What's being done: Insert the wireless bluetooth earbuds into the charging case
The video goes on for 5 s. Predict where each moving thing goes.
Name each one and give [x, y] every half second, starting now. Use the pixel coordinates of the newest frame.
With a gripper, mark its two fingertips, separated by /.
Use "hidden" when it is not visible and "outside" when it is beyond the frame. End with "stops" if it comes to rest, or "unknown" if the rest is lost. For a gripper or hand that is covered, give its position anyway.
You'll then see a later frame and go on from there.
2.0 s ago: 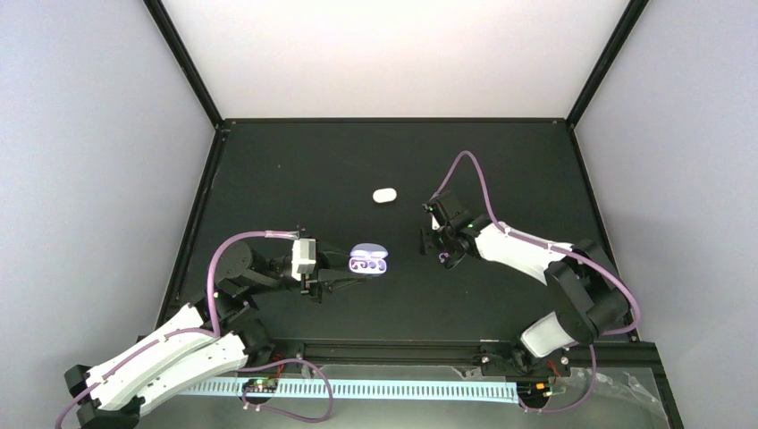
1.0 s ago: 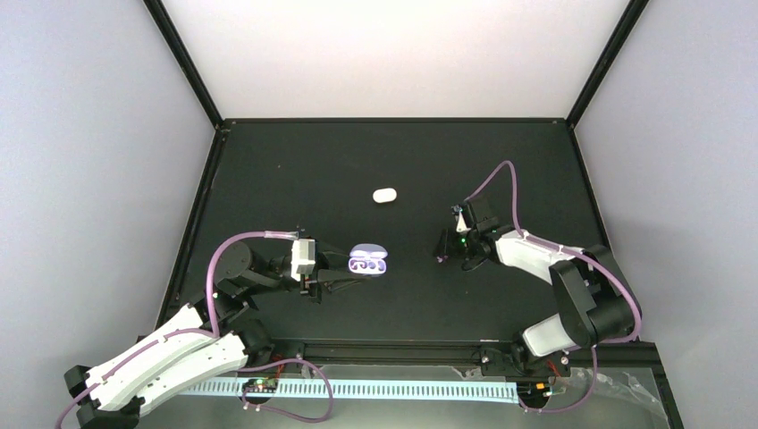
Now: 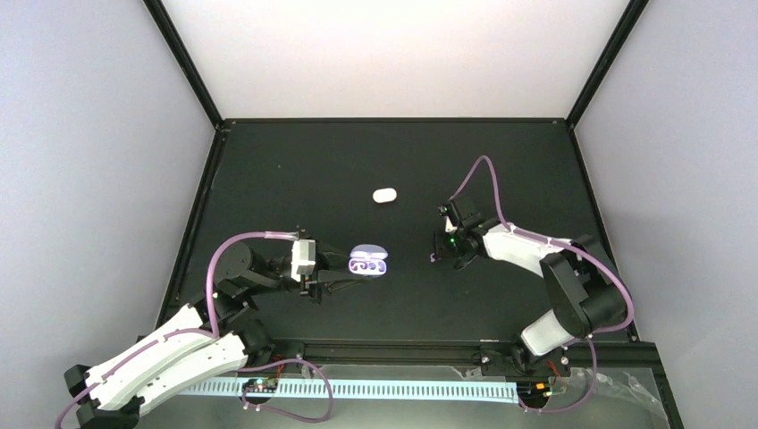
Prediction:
lavender charging case: [368, 261] [368, 259] [367, 253] [383, 212] [391, 187] [384, 179] stops
purple earbud: [434, 257] [434, 244] [443, 218] [453, 184] [425, 183] [402, 180] [398, 177] [398, 176] [395, 177] stops
left gripper: [362, 256]/[367, 279] [362, 254]/[367, 278] [362, 249]/[367, 271] [377, 214]/[385, 232] [384, 192]/[393, 209] [379, 185]/[390, 200] stops
right gripper: [434, 254]/[437, 260] [435, 240]/[438, 246] [444, 216]/[446, 222] [456, 181]/[455, 188] [430, 179]/[428, 186] [407, 176]/[405, 184] [403, 173]/[400, 180] [403, 173]/[400, 180] [400, 172]/[398, 180] [401, 172]/[395, 183] [408, 170]/[398, 183]

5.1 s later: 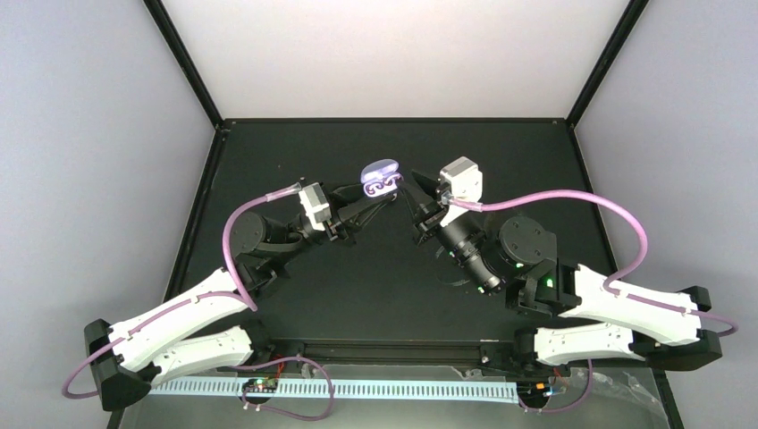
lavender charging case: [380, 178] [377, 184] [392, 220] [397, 227] stops
purple earbud: [393, 181] [389, 186] [401, 227] [406, 235] stops
left gripper: [375, 184]/[387, 200] [371, 188]/[383, 206] [385, 220]/[391, 241] [390, 226]/[396, 248] stops
right gripper: [410, 169]/[399, 182] [440, 164]/[409, 184] [441, 188]/[413, 223] [450, 192]/[416, 238] [449, 190]/[413, 235] [448, 189]/[409, 232] [447, 187]/[406, 229] [449, 182]/[406, 220] [440, 184]/[395, 224] [442, 187]/[397, 226] [447, 184]/[406, 224]

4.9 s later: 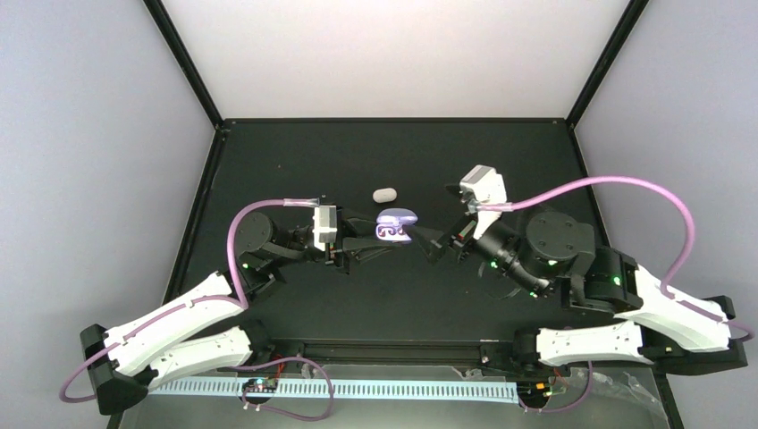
right gripper: [444, 186]/[404, 226] [459, 178]/[413, 215] [447, 185]/[404, 224] [452, 185]/[409, 225] [449, 184]/[405, 224] [448, 184]/[403, 223] [450, 185]/[408, 226] [452, 183]/[410, 223] [443, 187]/[400, 228] [434, 189]/[393, 231] [432, 187]/[391, 232]

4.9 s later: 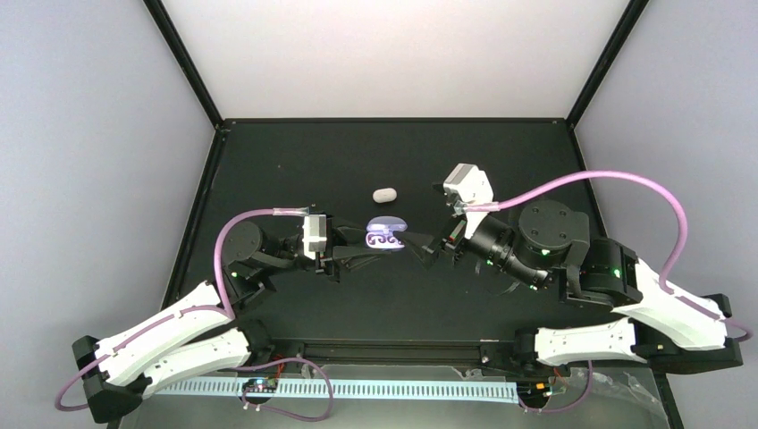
right gripper: [434, 186]/[392, 232] [425, 191]/[382, 233] [423, 191]/[380, 231] [421, 191]/[379, 231] [436, 187]/[393, 226] [439, 188]/[397, 226] [437, 190]/[397, 228] [456, 182]/[414, 224] [456, 185]/[413, 228] [472, 177]/[433, 201] [446, 191]/[425, 202]

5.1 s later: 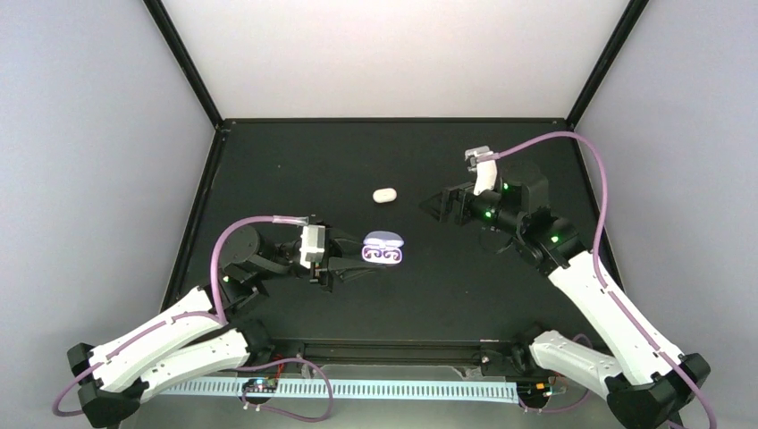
lavender charging case: [383, 248] [392, 243] [396, 242] [396, 245] [395, 247] [394, 250] [395, 247] [396, 241] [392, 227] [372, 202] [374, 197]
left gripper: [377, 244]/[381, 268] [387, 241]/[391, 262] [390, 239]/[393, 261] [390, 242]/[393, 264] [390, 243]/[393, 265] [390, 242]/[393, 264] [390, 239]/[394, 260] [390, 234]/[395, 254] [386, 221]/[393, 239] [372, 196]/[377, 211] [378, 190]/[380, 205]
right gripper: [434, 197]/[419, 206] [437, 196]/[416, 213] [427, 201]/[412, 223] [420, 206]/[412, 234] [419, 207]/[412, 236] [422, 205]/[413, 240] [426, 201]/[414, 243] [425, 207]/[407, 247] [443, 205]/[415, 236] [433, 240]/[422, 243] [447, 245]/[439, 247]

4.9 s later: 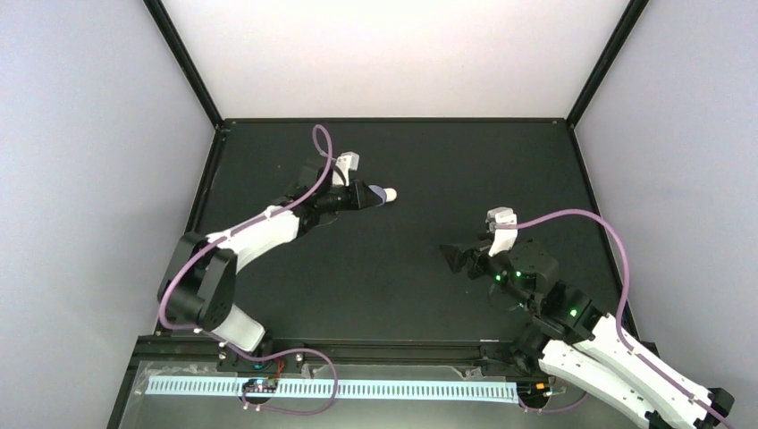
lavender charging case: [373, 196] [381, 204] [386, 212] stops
left gripper: [377, 188]/[379, 204] [384, 197]/[386, 211] [388, 206]/[388, 220] [388, 209]/[387, 223] [389, 210]/[387, 224] [384, 210]/[384, 227] [380, 210]/[380, 228] [376, 210]/[377, 228] [362, 205]/[364, 222] [347, 200]/[351, 216] [324, 198]/[325, 214]
right gripper: [448, 245]/[439, 247] [445, 246]/[437, 248] [444, 247]/[436, 249] [444, 247]/[436, 249] [444, 247]/[436, 250] [444, 248]/[436, 251] [444, 248]/[435, 252] [443, 249]/[434, 252] [441, 245]/[432, 249] [440, 242]/[431, 245] [426, 198]/[419, 206]

